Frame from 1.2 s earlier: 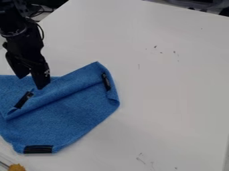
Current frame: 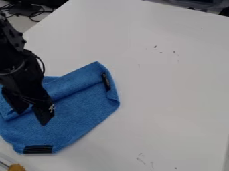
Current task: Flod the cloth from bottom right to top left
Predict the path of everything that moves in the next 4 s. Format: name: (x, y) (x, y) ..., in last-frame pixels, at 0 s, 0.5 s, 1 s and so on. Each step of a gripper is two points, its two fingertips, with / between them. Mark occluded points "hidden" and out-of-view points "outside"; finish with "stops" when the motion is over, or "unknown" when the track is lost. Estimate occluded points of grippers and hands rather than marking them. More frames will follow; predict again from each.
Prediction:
blue cloth: (54, 107) (54, 107) (54, 107) (55, 104) (56, 102) (58, 91) (59, 81) (61, 72) (65, 67)
black robot gripper: (20, 113)/(44, 125) (29, 138)/(53, 145) (32, 146)/(56, 154) (37, 145)/(51, 150) (43, 145)/(47, 146) (50, 116)/(54, 116) (57, 87)/(61, 87) (64, 60)/(69, 61) (69, 38)/(82, 47)

